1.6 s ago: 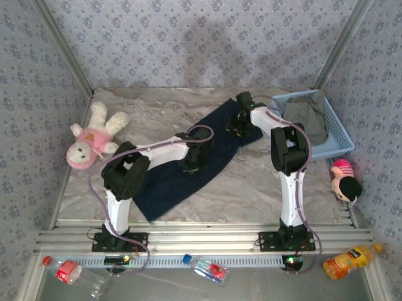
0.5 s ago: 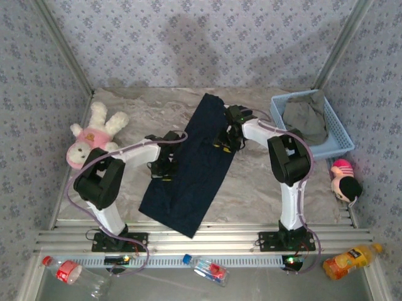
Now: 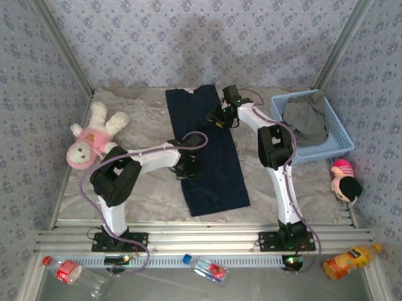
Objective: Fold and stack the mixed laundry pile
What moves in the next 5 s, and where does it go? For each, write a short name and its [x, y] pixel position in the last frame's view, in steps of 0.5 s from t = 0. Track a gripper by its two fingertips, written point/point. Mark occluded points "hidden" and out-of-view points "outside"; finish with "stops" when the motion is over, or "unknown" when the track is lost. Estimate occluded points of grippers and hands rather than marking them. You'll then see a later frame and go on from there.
navy blue T-shirt: [206, 153] [207, 153] [207, 153] [208, 154] [208, 154] [208, 154] [208, 154] [206, 154] [204, 154] [203, 153] [201, 144]
robot's left gripper: [193, 177]/[193, 177] [186, 134]/[188, 133] [184, 122]/[186, 121] [184, 129]/[185, 128] [183, 129]/[185, 128] [182, 127]/[194, 124] [179, 149]/[193, 145] [180, 193]/[193, 189] [181, 209]/[193, 208] [187, 213]/[191, 213] [190, 200]/[190, 200]
robot's right gripper: [210, 119]/[217, 123] [218, 127]/[227, 130] [215, 196]/[225, 194] [221, 198]/[222, 198] [226, 211]/[226, 211] [222, 197]/[233, 197] [246, 193]/[258, 195] [247, 200]/[251, 200] [238, 205]/[238, 205] [237, 205]/[238, 205] [236, 193]/[236, 193]

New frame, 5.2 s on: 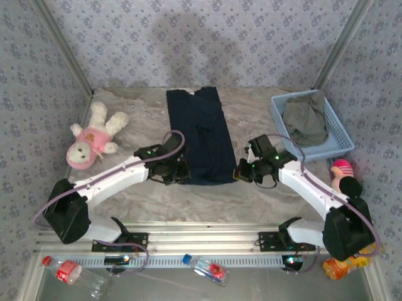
navy blue T-shirt: [200, 138] [200, 132] [199, 129] [199, 129] [199, 135] [199, 145] [200, 152] [200, 152] [200, 152] [200, 152] [196, 151]
robot's left gripper: [186, 178]/[187, 178] [176, 149]/[176, 149] [167, 127]/[181, 117] [179, 145]/[185, 142] [181, 162]/[186, 159] [181, 185]/[187, 183] [179, 164]/[201, 159] [209, 151]/[225, 151] [221, 162]/[221, 162] stops
robot's right gripper: [235, 177]/[235, 177] [225, 134]/[225, 134] [221, 106]/[229, 112] [218, 133]/[224, 136] [222, 152]/[226, 154] [226, 173]/[231, 175] [230, 166]/[249, 171] [251, 162]/[269, 173] [239, 186]/[248, 192] [229, 180]/[237, 185] [231, 178]/[231, 178]

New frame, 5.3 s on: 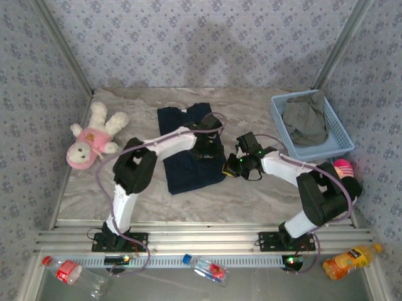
navy blue T-shirt: [192, 149] [190, 149] [190, 149] [190, 149] [190, 149] [189, 148] [194, 160] [196, 159] [194, 146] [195, 141] [196, 139]
robot's left gripper: [203, 156]/[219, 156] [166, 176]/[183, 171] [161, 192]/[170, 183] [169, 189]/[174, 182] [164, 193]/[169, 185] [172, 186]/[172, 186] [169, 198]/[169, 198] [164, 195]/[165, 195] [159, 151]/[159, 150] [163, 109]/[176, 93] [163, 121]/[176, 111]
robot's right gripper: [224, 171]/[225, 171] [218, 172]/[218, 173] [218, 173]/[218, 173] [218, 172]/[218, 173] [218, 173]/[218, 173] [218, 174]/[218, 175] [221, 191]/[221, 191] [221, 189]/[221, 189] [217, 141]/[217, 141] [226, 104]/[236, 120] [224, 104]/[232, 110]

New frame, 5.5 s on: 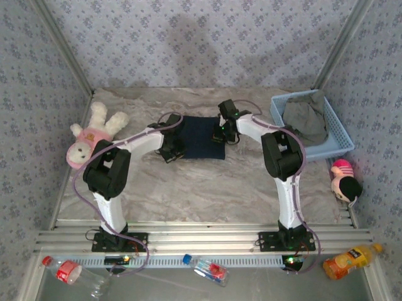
navy blue T-shirt: [198, 137] [198, 144] [199, 147] [199, 147] [172, 130] [153, 122] [150, 120] stops
grey shorts: [307, 119] [307, 119] [307, 119] [307, 119] [307, 119] [306, 120] [304, 110] [301, 97] [267, 115] [236, 147] [219, 161]
robot's left gripper: [179, 156]/[179, 156] [169, 140]/[170, 139] [175, 143]/[192, 138] [183, 162]/[200, 155] [155, 144]/[172, 139] [131, 130]/[148, 129] [138, 119]/[158, 115] [142, 137]/[161, 128] [150, 135]/[168, 124] [144, 135]/[162, 122] [149, 145]/[170, 136]
robot's right gripper: [215, 139]/[216, 139] [206, 163]/[207, 163] [232, 126]/[251, 134] [250, 129]/[265, 137] [263, 124]/[278, 133] [286, 111]/[302, 125] [297, 114]/[297, 115] [304, 67]/[305, 67] [259, 64]/[259, 65] [244, 73]/[245, 73] [249, 153]/[262, 158]

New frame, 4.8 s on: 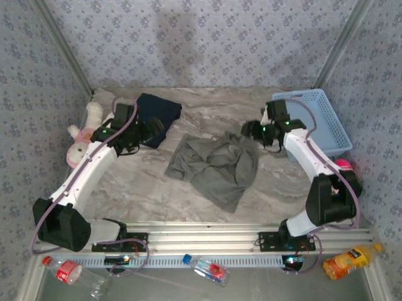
grey shorts: [217, 166] [219, 161] [219, 161] [218, 150] [219, 122] [226, 92] [226, 123] [225, 148] stops
robot's left gripper: [139, 141]/[158, 128] [175, 142]/[197, 137] [197, 124]/[218, 124] [204, 133]/[204, 133] [183, 78]/[184, 78] [189, 72]/[190, 71] [167, 175]/[184, 173] [192, 148]/[205, 147] [194, 177]/[207, 178] [220, 165]/[237, 165] [178, 138]/[182, 137]
robot's right gripper: [243, 132]/[254, 137] [248, 144]/[262, 148] [246, 117]/[261, 122] [252, 118]/[252, 118] [261, 64]/[261, 64] [275, 74]/[275, 74] [263, 163]/[272, 168] [256, 161]/[261, 163] [255, 155]/[261, 159] [251, 125]/[259, 129] [224, 170]/[229, 171]

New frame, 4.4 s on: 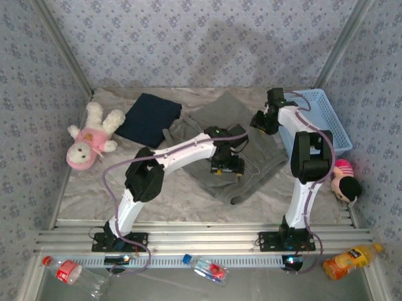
grey shorts: [226, 147] [226, 147] [227, 150] [224, 157] [218, 164] [216, 164] [210, 159] stops
robot's left gripper: [221, 173]/[237, 174] [178, 139]/[188, 137] [177, 153]/[177, 153] [175, 188]/[176, 188] [182, 148]/[190, 147] [185, 139]/[192, 139] [171, 138]/[183, 135] [164, 138]/[184, 132] [158, 182]/[179, 174] [150, 204]/[170, 197] [152, 205]/[163, 202]
robot's right gripper: [253, 126]/[260, 130] [228, 162]/[235, 164] [227, 191]/[229, 191] [248, 194]/[254, 196] [262, 173]/[272, 179] [262, 158]/[271, 164] [243, 139]/[253, 144] [259, 165]/[276, 174] [255, 181]/[265, 191] [258, 181]/[258, 182] [258, 183]/[259, 184]

